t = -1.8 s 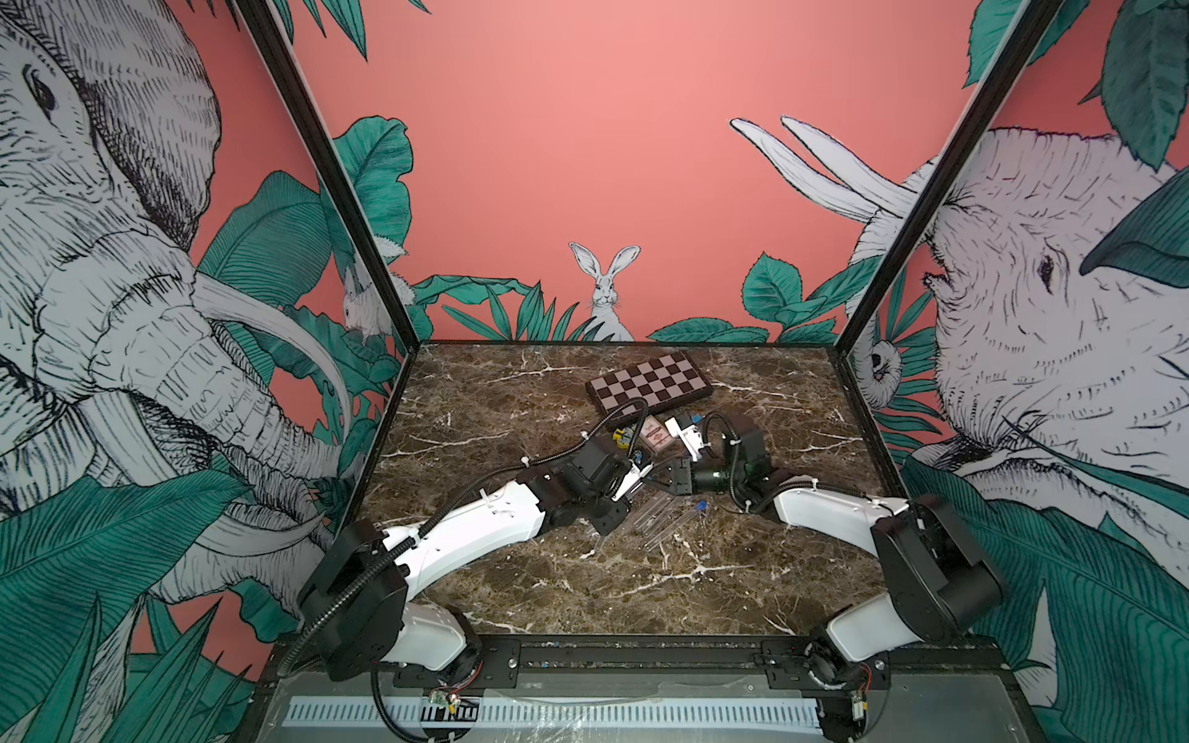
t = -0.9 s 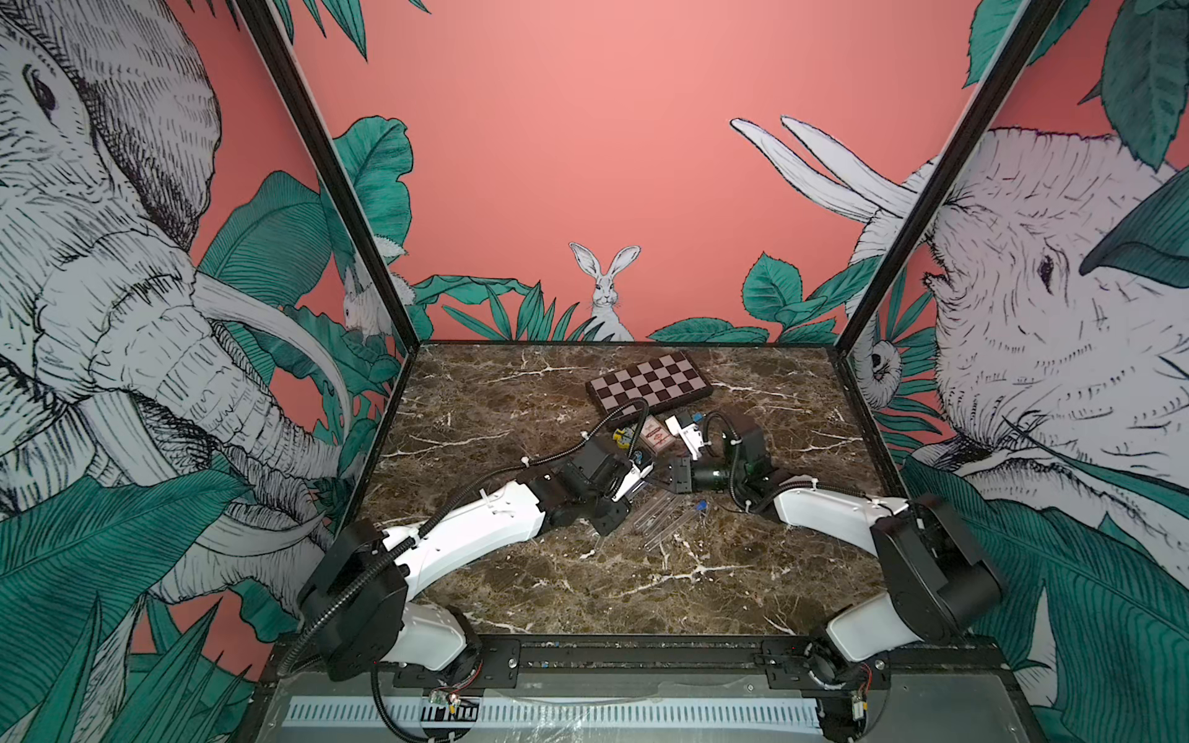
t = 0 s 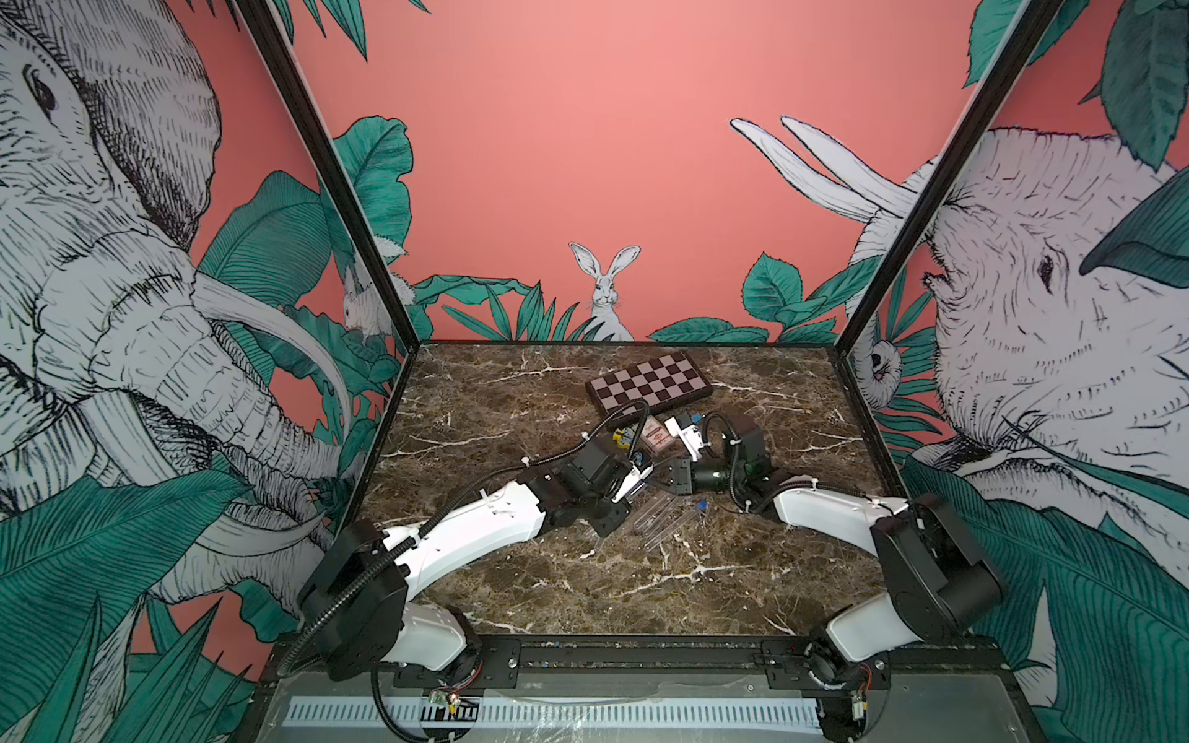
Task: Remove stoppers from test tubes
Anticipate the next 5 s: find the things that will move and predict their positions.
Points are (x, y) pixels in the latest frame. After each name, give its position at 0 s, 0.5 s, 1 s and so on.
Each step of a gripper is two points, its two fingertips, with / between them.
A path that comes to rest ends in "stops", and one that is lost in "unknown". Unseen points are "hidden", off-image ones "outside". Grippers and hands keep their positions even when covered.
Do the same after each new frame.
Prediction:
clear test tube: (632, 483) (632, 483) (632, 483) (635, 483) (637, 482) (639, 482) (641, 481) (643, 480) (635, 481) (622, 488) (603, 502)
left gripper: (639, 472)/(645, 477) (639, 472)/(645, 477) (639, 472)/(645, 477) (642, 472)/(648, 477) (644, 471)/(650, 477) (647, 471)/(652, 476) (649, 470)/(654, 476) (650, 469)/(656, 474) (641, 471)/(646, 477) (625, 479)/(631, 485) (605, 494)/(611, 498)
right gripper: (650, 468)/(654, 476) (650, 468)/(654, 479) (650, 468)/(654, 478) (653, 467)/(657, 474) (657, 465)/(660, 473) (660, 464)/(664, 471) (663, 463)/(667, 470) (663, 461)/(667, 469) (665, 462)/(669, 468) (671, 465)/(675, 471) (681, 471)/(685, 477)

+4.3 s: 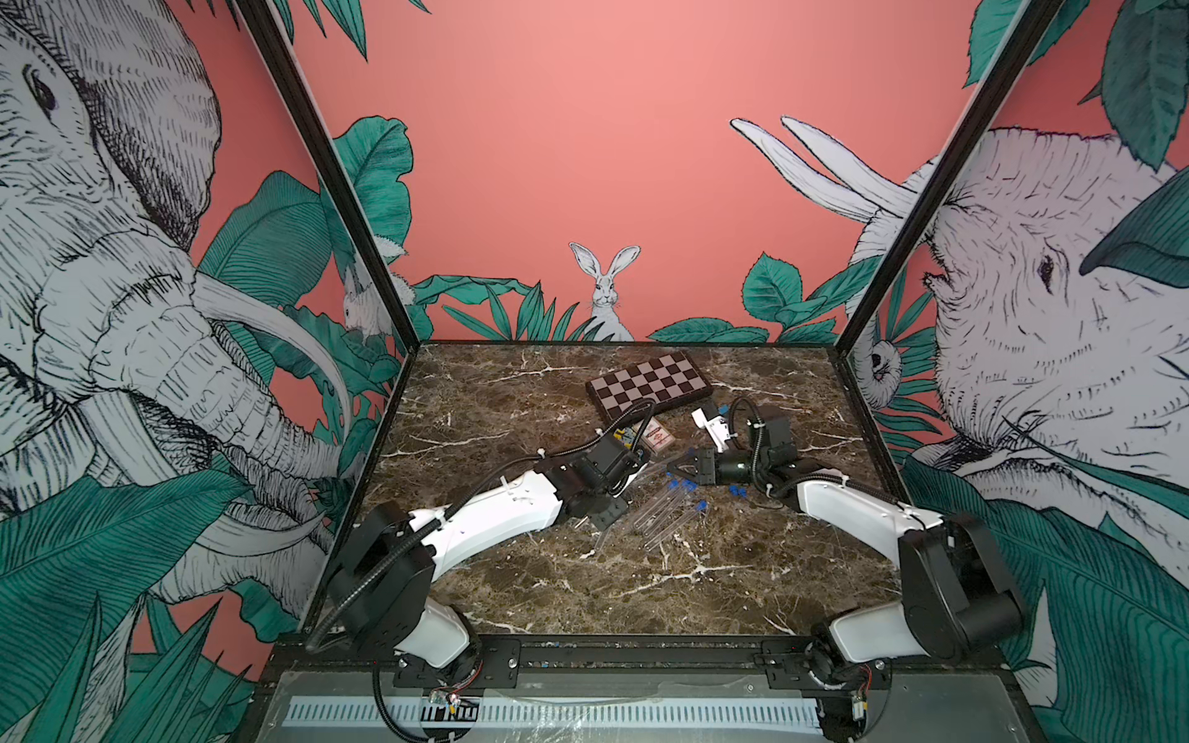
clear test tube: (630, 483) (611, 496) (592, 510) stops
blue stopper: (669, 466) (679, 473) (689, 479) (701, 479) (712, 483) (717, 485) (717, 485) (717, 485) hidden hidden hidden
left gripper: (633, 474)/(639, 479) (613, 488)/(619, 493) (592, 502)/(599, 506) (589, 505)/(597, 509) (596, 504)/(608, 510) (603, 505)/(616, 510) (605, 508)/(620, 514) (606, 510)/(621, 516) (609, 512)/(619, 516) (612, 513)/(620, 516) (614, 499)/(622, 504)
right gripper: (667, 463)/(671, 468) (677, 469)/(681, 474) (687, 475)/(691, 481) (700, 476)/(703, 481) (710, 479)/(715, 484) (714, 481)/(722, 487) (712, 481)/(724, 488) (715, 474)/(729, 486) (700, 478)/(715, 496) (688, 481)/(705, 500) (679, 480)/(701, 499)

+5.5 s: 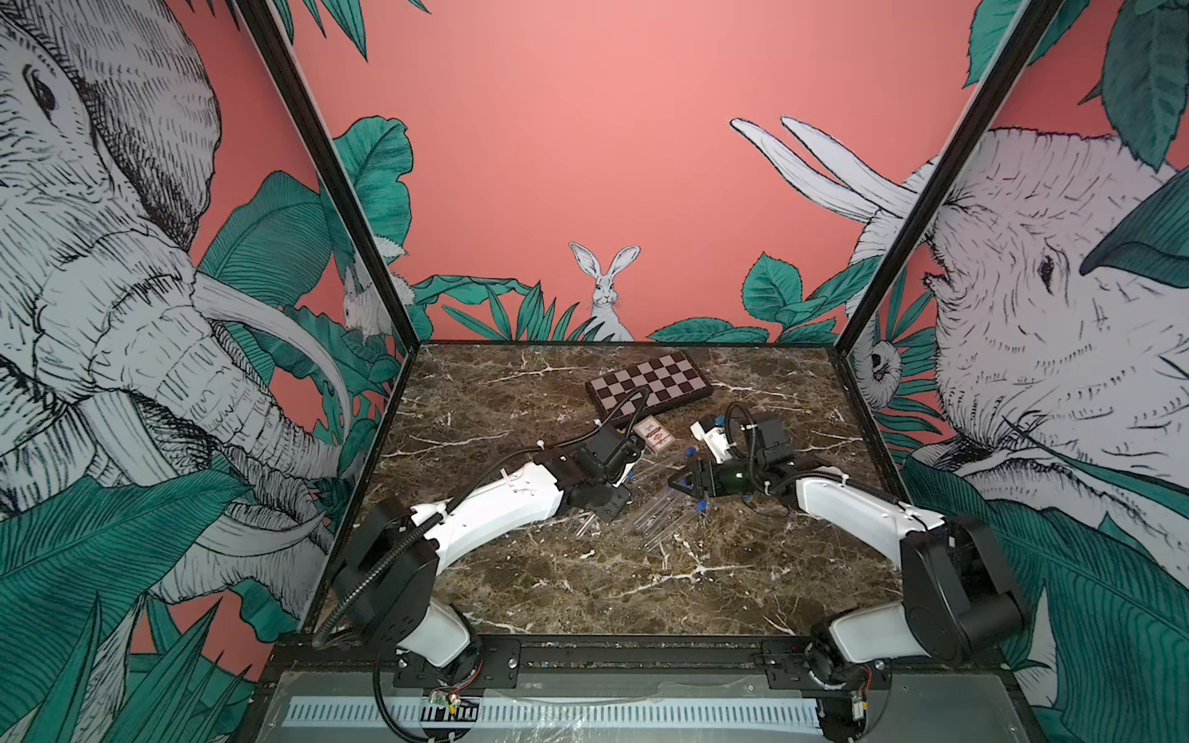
clear test tube: (619, 483) (633, 481) (641, 483) (641, 483) (641, 483) (641, 482) (641, 481) (641, 481) (635, 487) (609, 503) (604, 513)
blue stopper: (633, 459) (651, 463) (661, 466) (661, 466) (661, 466) hidden hidden hidden (661, 464) (686, 476) (703, 486)
left gripper: (617, 477)/(624, 483) (636, 473)/(642, 478) (646, 474)/(652, 479) (646, 474)/(652, 479) (646, 474)/(652, 479) (646, 473)/(652, 478) (646, 472)/(652, 477) (646, 472)/(652, 477) (641, 476)/(646, 481) (609, 496)/(617, 502) (605, 506)/(612, 511)
right gripper: (667, 481)/(695, 498) (654, 480)/(675, 497) (652, 476)/(663, 494) (653, 473)/(662, 491) (655, 470)/(661, 485) (657, 466)/(661, 476) (658, 464)/(662, 471) (659, 463)/(663, 470) (660, 461)/(663, 468) (684, 472)/(687, 479) (701, 482)/(704, 487)

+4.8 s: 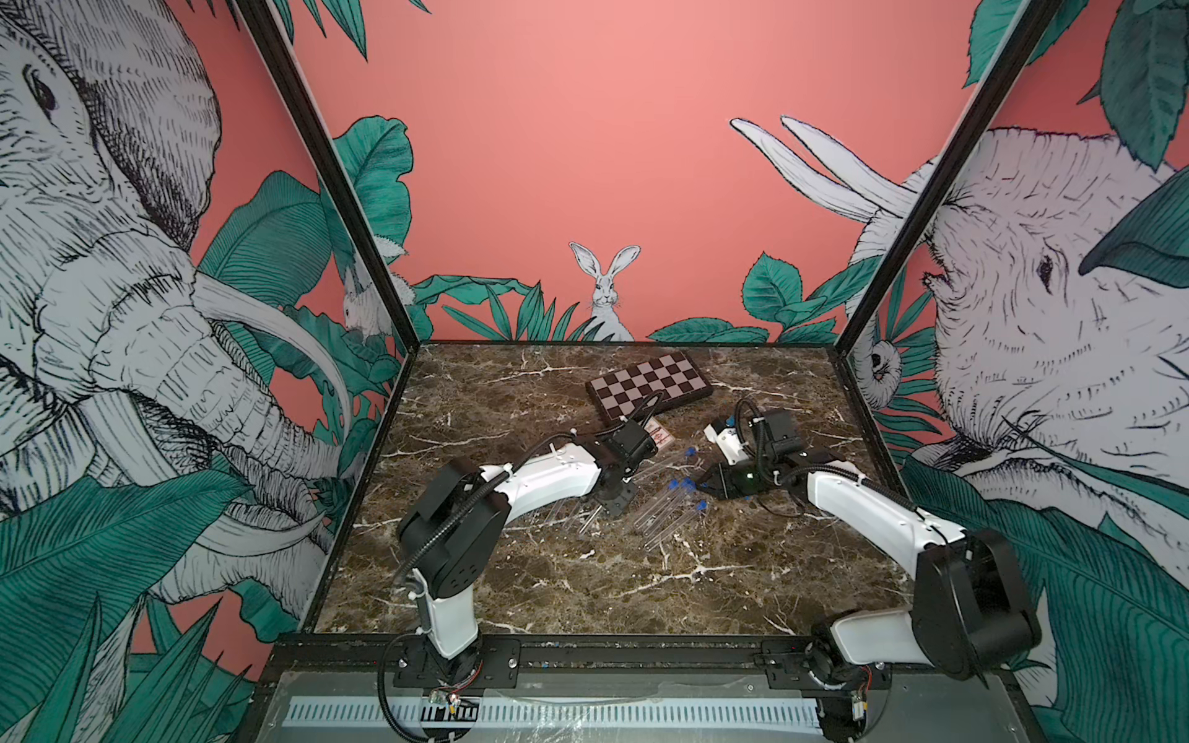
blue stopper: (697, 485) (711, 487) (723, 494) stops
left gripper: (606, 507)/(613, 511) (604, 505)/(611, 511) (602, 503)/(615, 511) (613, 492)/(626, 499) (624, 480)/(637, 487) (642, 467)/(654, 474) (654, 463)/(664, 472) stops
right gripper: (695, 481)/(699, 487) (710, 483)/(713, 489) (719, 490)/(725, 496) (719, 491)/(728, 498) (719, 492)/(731, 499) (715, 482)/(727, 495) (706, 476)/(720, 493) (706, 473)/(720, 489) (707, 471)/(722, 488) (705, 469)/(720, 485) (702, 462)/(717, 479)

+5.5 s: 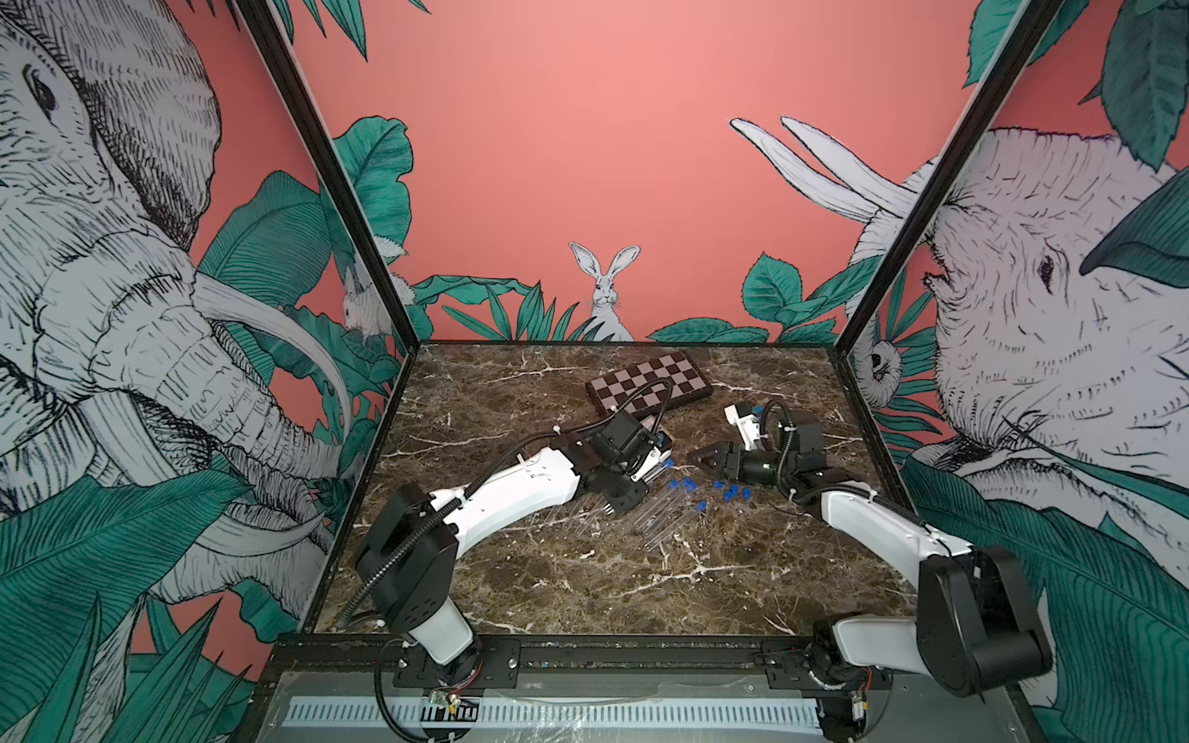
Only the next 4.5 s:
right gripper: (699, 455)/(713, 472) (689, 455)/(699, 469) (687, 455)/(695, 466) stops

